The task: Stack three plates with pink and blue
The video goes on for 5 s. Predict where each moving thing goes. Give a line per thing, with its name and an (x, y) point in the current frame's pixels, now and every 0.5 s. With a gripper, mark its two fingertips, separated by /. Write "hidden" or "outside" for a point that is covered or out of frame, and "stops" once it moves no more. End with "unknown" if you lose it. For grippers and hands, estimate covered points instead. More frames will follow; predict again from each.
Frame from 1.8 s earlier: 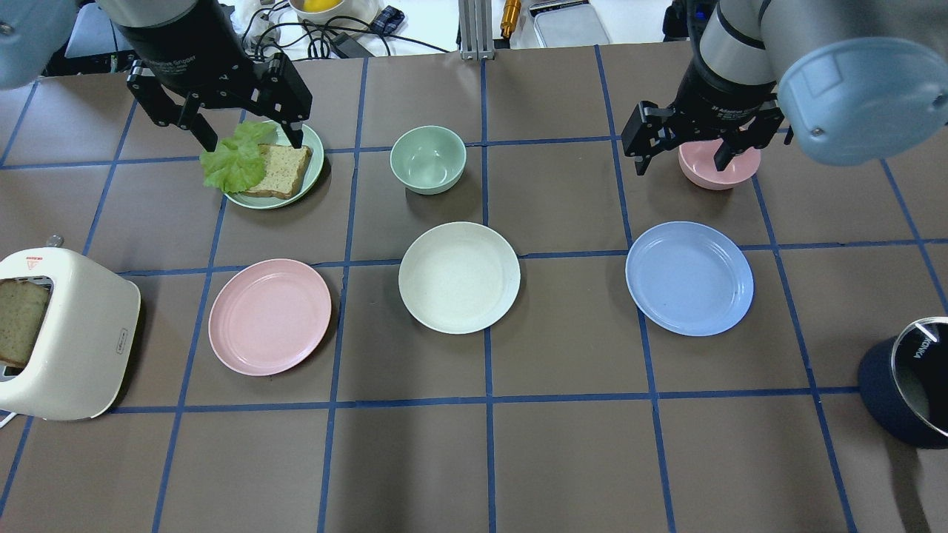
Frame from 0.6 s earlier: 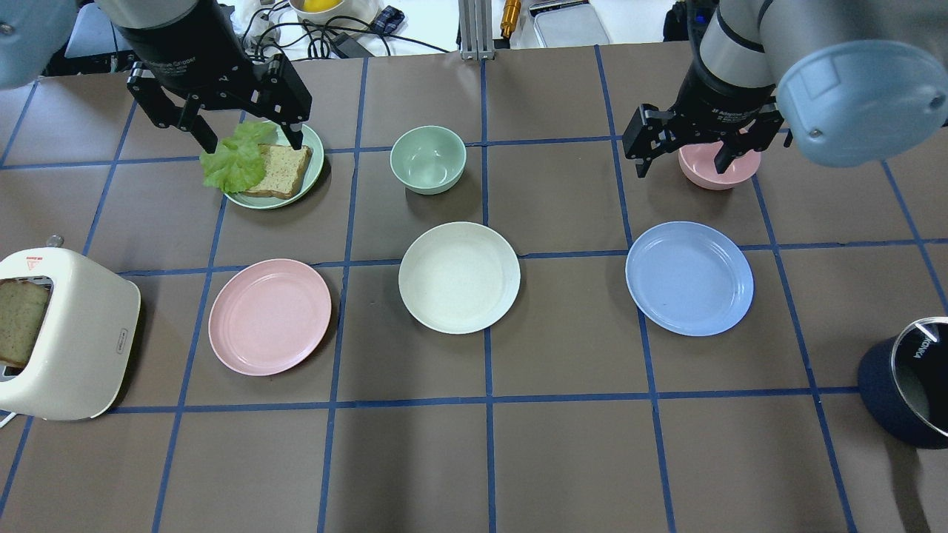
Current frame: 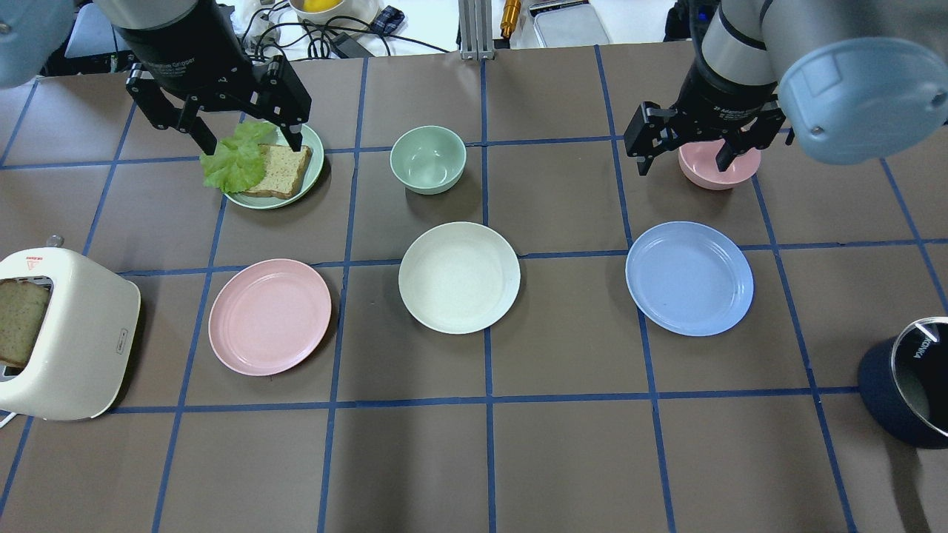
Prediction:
pink plate: (270, 317) (270, 317) (270, 317) (270, 317) (270, 317) (270, 317) (270, 317) (270, 312) (284, 293) (378, 258) (440, 246)
robot's left gripper: (217, 150)/(296, 146) (217, 151)/(296, 147) (216, 151)/(295, 148) (239, 192)/(309, 188) (285, 267)/(343, 264) (304, 313)/(355, 312) (321, 324)/(344, 325) (329, 313)/(334, 313) (365, 270)/(368, 270) (440, 237)/(442, 237) (499, 235)/(502, 235)
robot's right gripper: (644, 169)/(716, 166) (646, 162)/(719, 159) (648, 155)/(722, 151) (649, 156)/(723, 153) (650, 161)/(724, 158) (649, 170)/(722, 167) (652, 172)/(724, 169) (702, 193)/(771, 194) (734, 216)/(801, 217) (745, 252)/(806, 254) (732, 274)/(789, 276)

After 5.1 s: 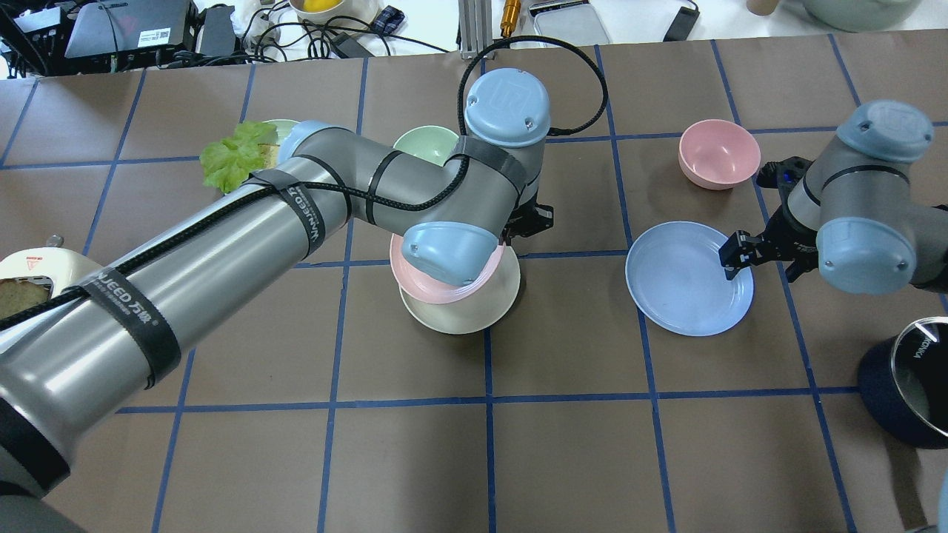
pink plate: (449, 247) (458, 271) (459, 274) (459, 274) (459, 274) (459, 274) (459, 274) (459, 274) (459, 274) (459, 274) hidden
blue plate: (689, 278) (689, 278) (682, 277) (676, 277) (670, 276) (666, 273) (659, 267) (636, 251) (553, 240) (483, 255) (455, 265)
robot's left gripper: (503, 239)/(506, 239) (491, 255)/(518, 257) (467, 233)/(526, 237) (425, 187)/(492, 189) (317, 175)/(393, 171) (250, 163)/(330, 152) (226, 157)/(306, 144) (221, 156)/(300, 147) (220, 165)/(300, 156) stops
robot's right gripper: (729, 275)/(785, 278) (721, 282)/(762, 285) (725, 286)/(741, 287) (724, 284)/(731, 285) (720, 283)/(726, 284) (723, 279)/(727, 279) (722, 265)/(725, 266) (695, 248)/(698, 249) (591, 250)/(594, 250) (520, 265)/(523, 266) (509, 274)/(512, 275)

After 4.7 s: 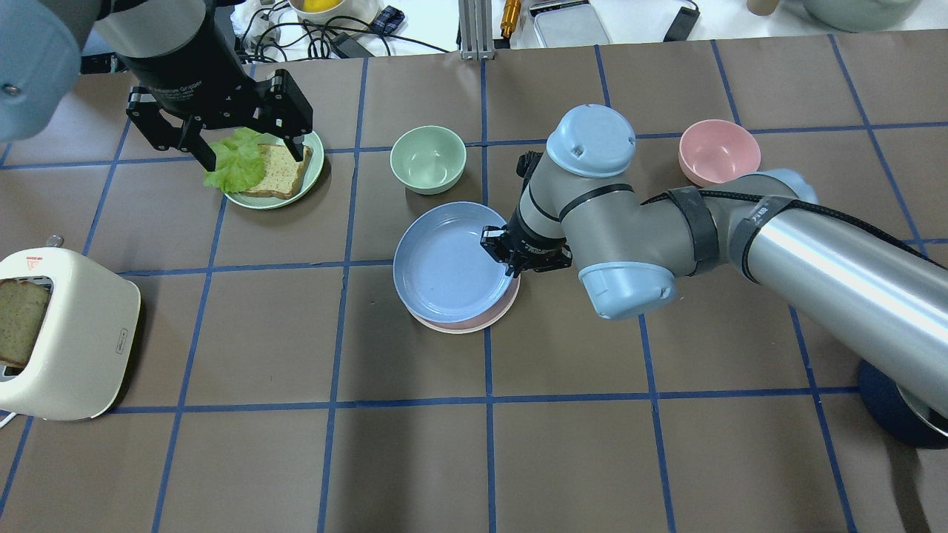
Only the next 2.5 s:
robot's right gripper: (511, 270)/(514, 271) (510, 280)/(512, 281) (504, 279)/(510, 281) (498, 255)/(535, 268) (532, 210)/(587, 223) (599, 149)/(663, 154)

